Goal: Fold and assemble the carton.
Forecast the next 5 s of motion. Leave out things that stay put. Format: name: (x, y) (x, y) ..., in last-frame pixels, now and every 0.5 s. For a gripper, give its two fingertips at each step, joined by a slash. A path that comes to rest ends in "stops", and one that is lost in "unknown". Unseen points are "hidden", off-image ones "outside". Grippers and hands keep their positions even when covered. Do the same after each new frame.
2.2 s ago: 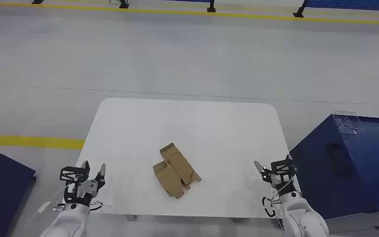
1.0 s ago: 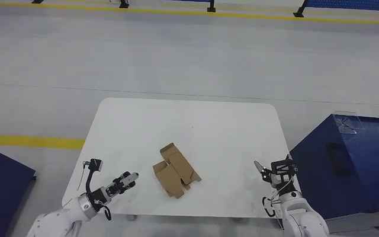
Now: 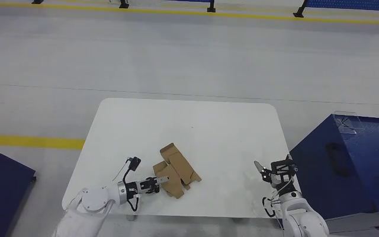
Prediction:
brown cardboard carton: (176, 171) (180, 169) (183, 178) (186, 186) (188, 186) (194, 187) (199, 187) (207, 185) (208, 182) (208, 175) (208, 166)
robot's left gripper: (159, 185)/(168, 177) (169, 179)/(171, 177) (168, 192)/(168, 192) (168, 200)/(168, 200) (170, 197)/(170, 198) (178, 202)/(178, 202) (181, 201)/(181, 201) (187, 197)/(187, 197) (190, 196)/(189, 196) (180, 184)/(178, 184) (155, 173)/(147, 174)
robot's right gripper: (253, 163)/(288, 156) (253, 163)/(288, 156) (253, 163)/(288, 156) (253, 163)/(288, 156) (240, 180)/(260, 167) (228, 182)/(225, 182) (230, 179)/(227, 179) (227, 178)/(221, 178) (216, 174)/(212, 176) (217, 170)/(217, 170) (217, 170)/(217, 170)

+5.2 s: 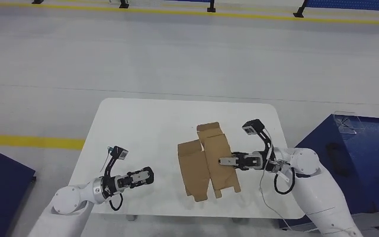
brown cardboard carton: (208, 163) (210, 157) (232, 161) (277, 125) (240, 111) (215, 131) (198, 144) (213, 130) (226, 140) (248, 146) (251, 108)
robot's right gripper: (218, 161)/(218, 161) (224, 166)/(223, 165) (238, 159)/(237, 159) (276, 128)/(275, 129) (239, 121)/(239, 121) (201, 149)/(201, 149) (207, 156)/(207, 156) (230, 128)/(230, 127) (226, 146)/(226, 146) (253, 138)/(254, 138) (243, 122)/(243, 121)

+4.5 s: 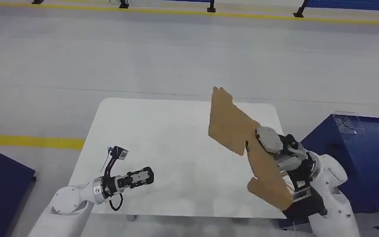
brown cardboard carton: (248, 146) (251, 108) (212, 119) (221, 112) (226, 111) (231, 110) (239, 106) (240, 105) (224, 123) (203, 145) (182, 167)
robot's left gripper: (155, 173)/(147, 174) (155, 173)/(147, 174) (155, 173)/(147, 174) (155, 173)/(147, 174) (155, 173)/(147, 174) (155, 173)/(147, 174) (155, 173)/(147, 174) (155, 173)/(147, 174) (155, 173)/(147, 174) (143, 160)/(131, 158) (158, 171)/(151, 161)
robot's right gripper: (253, 138)/(254, 138) (243, 122)/(243, 121) (224, 125)/(224, 125) (251, 110)/(251, 110) (217, 132)/(217, 133) (225, 129)/(225, 129) (252, 115)/(251, 116) (251, 114)/(251, 114) (243, 118)/(243, 118) (216, 140)/(216, 140) (188, 167)/(188, 168)

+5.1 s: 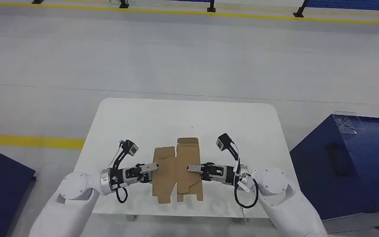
brown cardboard carton: (178, 171) (177, 172) (179, 177) (179, 179) (186, 166) (192, 152) (191, 155) (190, 159) (193, 157) (197, 156) (199, 152)
robot's left gripper: (162, 173)/(156, 164) (167, 169)/(166, 168) (170, 181)/(170, 181) (171, 183)/(171, 183) (169, 181)/(166, 184) (167, 180)/(163, 184) (136, 143)/(152, 158) (158, 152)/(187, 183) (182, 166)/(205, 207) (193, 167)/(217, 207) (188, 163)/(213, 200)
robot's right gripper: (187, 168)/(187, 168) (184, 168)/(184, 168) (198, 139)/(191, 161) (189, 153)/(189, 154) (196, 143)/(196, 143) (207, 131)/(207, 132) (205, 138)/(205, 138) (200, 142)/(199, 142) (198, 137)/(198, 137) (192, 142)/(192, 142) (201, 132)/(201, 132)

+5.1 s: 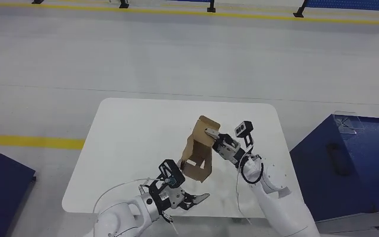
brown cardboard carton: (199, 152) (207, 143) (207, 145) (207, 147) (208, 149) (207, 148) (207, 148) (197, 144) (194, 152) (208, 166) (210, 158)
robot's left gripper: (184, 161)/(210, 198) (174, 158)/(202, 192) (157, 146)/(195, 179) (160, 142)/(198, 166) (169, 136)/(204, 161) (189, 140)/(197, 146) (193, 143)/(193, 143) (181, 134)/(182, 134) (188, 140)/(188, 140) (202, 159)/(202, 158) (205, 162)/(205, 162)
robot's right gripper: (205, 129)/(205, 129) (216, 122)/(216, 122) (216, 117)/(216, 117) (207, 126)/(207, 127) (203, 131)/(203, 131) (201, 132)/(201, 133) (210, 121)/(195, 149) (231, 110)/(209, 140) (275, 101)/(238, 134) (264, 116)/(232, 149) (263, 117)/(233, 154)

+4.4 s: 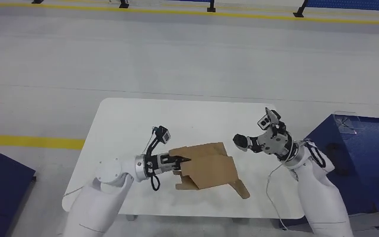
brown cardboard carton: (207, 168) (210, 159) (212, 151) (215, 155) (220, 161) (219, 157) (229, 152) (234, 157) (235, 164) (235, 161) (232, 159)
robot's left gripper: (200, 156)/(200, 155) (205, 162)/(205, 162) (203, 158)/(203, 158) (206, 162)/(206, 162) (210, 169)/(210, 169) (209, 168)/(209, 160) (186, 151)/(165, 122) (193, 170)/(189, 155) (198, 172)/(194, 154) (200, 173)/(200, 155) (197, 169)/(195, 148)
robot's right gripper: (268, 107)/(233, 141) (263, 117)/(233, 154) (266, 110)/(238, 143) (255, 116)/(230, 150) (238, 128)/(220, 159) (221, 148)/(221, 148) (234, 141)/(234, 141) (244, 150)/(244, 151) (240, 158)/(240, 159) (241, 153)/(241, 154) (238, 153)/(238, 153)

